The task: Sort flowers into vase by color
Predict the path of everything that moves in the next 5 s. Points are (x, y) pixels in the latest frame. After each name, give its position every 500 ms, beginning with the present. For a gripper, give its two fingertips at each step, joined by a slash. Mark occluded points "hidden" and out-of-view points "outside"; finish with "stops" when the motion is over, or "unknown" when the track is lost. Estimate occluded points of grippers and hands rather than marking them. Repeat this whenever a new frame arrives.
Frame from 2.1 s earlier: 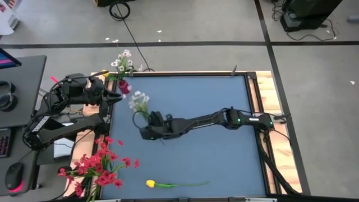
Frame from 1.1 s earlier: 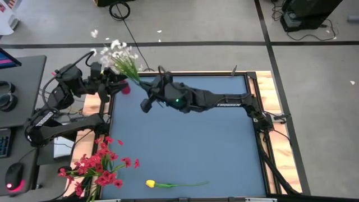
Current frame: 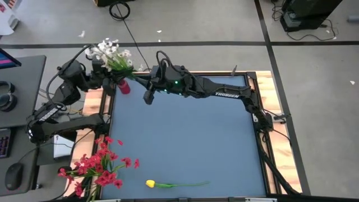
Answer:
white flower bunch: (114, 60) (82, 52) (90, 52) (93, 54) (96, 56) (98, 58) (101, 58) (102, 57) (104, 58) (108, 58) (109, 58)
robot's left gripper: (132, 69)/(132, 70) (103, 57)/(103, 58) (101, 56)/(101, 56) (101, 52)/(102, 52) (104, 53)/(104, 53) (106, 62)/(107, 62) (110, 63)/(111, 63) stops
robot's right gripper: (137, 77)/(138, 75) (149, 86)/(152, 82) (156, 93)/(158, 88) (157, 90)/(159, 86) (159, 85)/(161, 80) (160, 82)/(161, 78) (160, 80)/(161, 76) (158, 80)/(159, 76) (156, 81)/(157, 77) (154, 81)/(155, 77) (152, 83)/(154, 79)

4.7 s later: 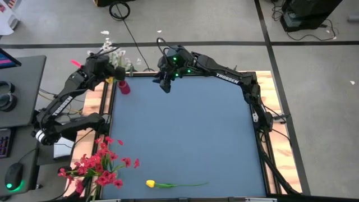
white flower bunch: (109, 58) (109, 58) (110, 60) (110, 63) (108, 63) (106, 64) stops
yellow tulip: (172, 184) (172, 184) (172, 184) (172, 184) (172, 184) (172, 184) (172, 184) (170, 183) (167, 180) (164, 176) (157, 151)
robot's left gripper: (112, 66)/(113, 66) (111, 66)/(112, 66) (107, 66)/(115, 66) (100, 69)/(112, 69) (100, 72)/(109, 75) (116, 78)/(119, 84) (134, 96)/(132, 103) (135, 96)/(134, 103) (135, 95)/(134, 102) (135, 93)/(135, 100) (134, 91)/(135, 98)
robot's right gripper: (153, 82)/(154, 77) (152, 83)/(154, 79) (152, 86)/(153, 81) (153, 88)/(155, 83) (158, 103)/(160, 97) (151, 130)/(152, 125) (162, 171)/(162, 164) (175, 190)/(175, 182) (178, 192)/(177, 185) (172, 187)/(171, 186) (160, 165)/(160, 165)

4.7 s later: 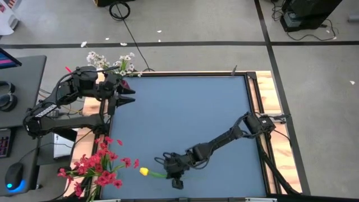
yellow tulip: (163, 175) (153, 135) (144, 94) (149, 76) (154, 61) (157, 59) (157, 59) (155, 61) (147, 62) (126, 65) (109, 67)
robot's left gripper: (135, 93)/(135, 100) (132, 89)/(133, 96) (127, 82)/(130, 87) (139, 70)/(143, 74) (153, 61)/(157, 66) (157, 62)/(158, 63) (158, 61)/(160, 64) (158, 62)/(159, 63) (149, 62)/(149, 62) (125, 66)/(125, 66) (113, 66)/(113, 66)
robot's right gripper: (167, 181)/(167, 181) (155, 147)/(155, 147) (144, 102)/(145, 101) (146, 76)/(146, 76) (154, 69)/(154, 69) (158, 66)/(158, 66) (158, 67)/(158, 67) (158, 68)/(158, 68) (161, 66)/(160, 64) (166, 67)/(164, 65) (165, 67)/(164, 65)

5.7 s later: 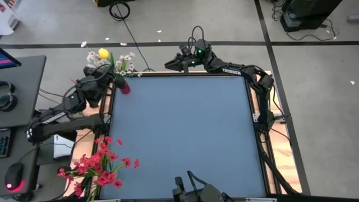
yellow tulip: (109, 67) (108, 67) (108, 65) (113, 66) (116, 69) (121, 71) stops
robot's left gripper: (113, 64)/(113, 64) (112, 64)/(112, 64) (111, 62)/(111, 62) (116, 63)/(116, 63) (117, 67)/(117, 67) (121, 70)/(125, 71) (118, 70)/(125, 73) (140, 79)/(143, 85) (148, 102)/(149, 103) (138, 113)/(138, 113) (133, 119)/(133, 119)
robot's right gripper: (165, 67)/(164, 65) (165, 68)/(165, 66) (165, 69)/(165, 67) (166, 70)/(165, 68) (166, 72)/(165, 70) (167, 74)/(166, 72) (167, 75)/(166, 74) (176, 70)/(176, 67) (199, 77)/(199, 77) (209, 98)/(209, 98) (209, 111)/(209, 111)

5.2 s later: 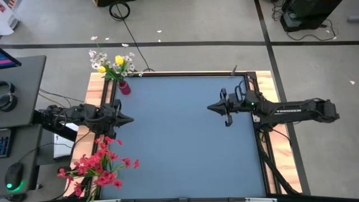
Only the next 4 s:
robot's right gripper: (207, 109)/(207, 109) (215, 112)/(215, 112) (222, 115)/(222, 115) (224, 116)/(224, 116) stops

